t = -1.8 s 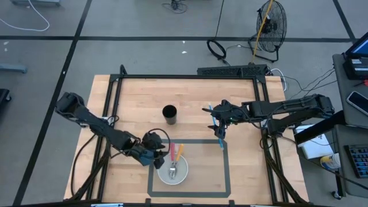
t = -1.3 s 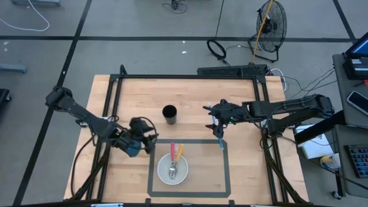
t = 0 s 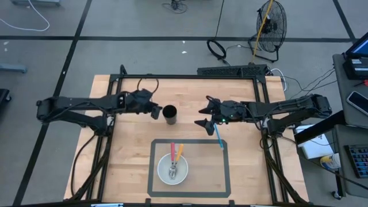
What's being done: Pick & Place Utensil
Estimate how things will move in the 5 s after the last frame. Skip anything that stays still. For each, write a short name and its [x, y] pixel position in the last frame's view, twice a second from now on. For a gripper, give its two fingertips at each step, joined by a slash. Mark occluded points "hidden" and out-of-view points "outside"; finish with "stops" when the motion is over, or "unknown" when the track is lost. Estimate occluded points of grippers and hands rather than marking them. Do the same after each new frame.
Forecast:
black cup: [170, 114] [171, 115] [172, 116] [175, 117] [183, 117] [192, 117] [196, 117] stops
robot's left gripper: [158, 104]/[162, 107] [162, 108]/[167, 111] [164, 109]/[165, 110] [167, 108]/[167, 108] [172, 105]/[172, 105] [188, 106]/[188, 106] [192, 107]/[192, 107] [192, 107]/[192, 108] [192, 107]/[192, 107] [192, 106]/[194, 108] [193, 103]/[194, 106]
robot's right gripper: [195, 121]/[199, 112] [195, 120]/[200, 111] [196, 122]/[200, 113] [197, 123]/[202, 114] [196, 123]/[201, 114] [205, 123]/[207, 114] [212, 122]/[216, 112] [212, 123]/[217, 113] [212, 123]/[217, 113] [212, 123]/[217, 113] [211, 115]/[217, 108]

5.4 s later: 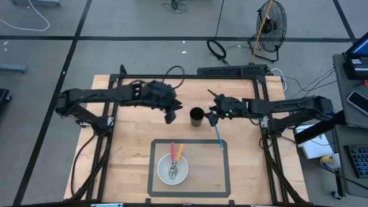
black cup: [197, 117] [197, 117] [197, 117] [197, 117] [197, 118] [198, 119] [198, 119] [199, 119] [200, 123] [203, 139] [203, 153]
robot's left gripper: [182, 103]/[183, 106] [163, 106]/[164, 109] [159, 107]/[161, 109] stops
robot's right gripper: [203, 114]/[209, 109] [201, 111]/[205, 108] [203, 108]/[207, 103] [199, 111]/[204, 105] [200, 114]/[204, 109] [201, 111]/[202, 110] [201, 110]/[201, 110] [201, 111]/[201, 111] [205, 112]/[205, 112] [209, 129]/[209, 129] [207, 142]/[207, 142]

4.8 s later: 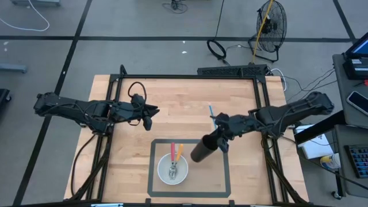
black cup: [204, 148] [201, 159] [202, 163] stops
robot's right gripper: [208, 137]/[208, 137] [204, 149]/[204, 149] [206, 154]/[206, 154] [204, 155]/[204, 155] [204, 154]/[204, 154] [203, 157]/[203, 157] [207, 158]/[207, 158] [207, 157]/[207, 157] [206, 159]/[206, 159] [206, 158]/[207, 157] [204, 161]/[206, 157]

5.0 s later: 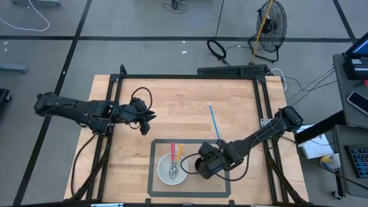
blue straw: [216, 127] [216, 127] [216, 127] [216, 127] [216, 127] [216, 127] [216, 127] [220, 127] [224, 127] [226, 127] [228, 128]
robot's left gripper: [155, 113]/[156, 116] [155, 113]/[156, 116] [155, 113]/[157, 115] [159, 111]/[161, 114] [159, 109]/[160, 111] [158, 103]/[160, 105] [158, 101]/[159, 103] [157, 102]/[159, 104] stops
robot's right gripper: [204, 161]/[206, 157] [204, 160]/[206, 156] [208, 140]/[211, 136] [212, 112]/[215, 108] [212, 112]/[217, 108] [210, 111]/[215, 110] [209, 113]/[214, 111] [212, 115]/[216, 113] [219, 117]/[220, 116] stops

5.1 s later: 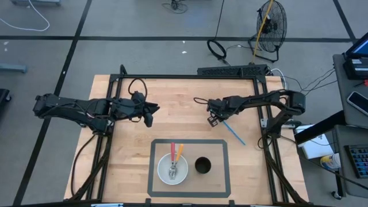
blue straw: [229, 128] [225, 121] [219, 113] [216, 110] [214, 110] [214, 113] [211, 124] [206, 139] [201, 155] [206, 153] [207, 153]
robot's right gripper: [220, 117]/[220, 117] [215, 109]/[215, 109] [211, 100]/[211, 100] [209, 96]/[209, 96] [212, 94]/[212, 94] [214, 98]/[214, 98] [216, 120]/[216, 120] [205, 142]/[205, 142] [198, 151]/[198, 151] [208, 148]/[208, 148] [206, 149]/[206, 149]

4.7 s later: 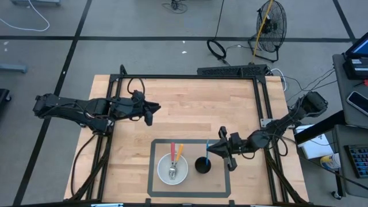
robot's left gripper: [159, 104]/[161, 106] [159, 103]/[161, 105] [159, 103]/[161, 105] [159, 103]/[161, 105] [159, 103]/[161, 105] [160, 100]/[162, 102] [163, 103]/[163, 106] [162, 98]/[162, 102] [154, 74]/[156, 75] [160, 90]/[161, 93] [157, 93]/[156, 96]
robot's right gripper: [207, 149]/[207, 149] [206, 148]/[206, 148] [206, 149]/[206, 148] [206, 150]/[205, 146] [208, 148]/[207, 143] [219, 140]/[217, 130] [235, 123]/[236, 113] [246, 115]/[247, 107] [242, 119]/[243, 111] [246, 126]/[244, 118] [246, 122]/[246, 114]

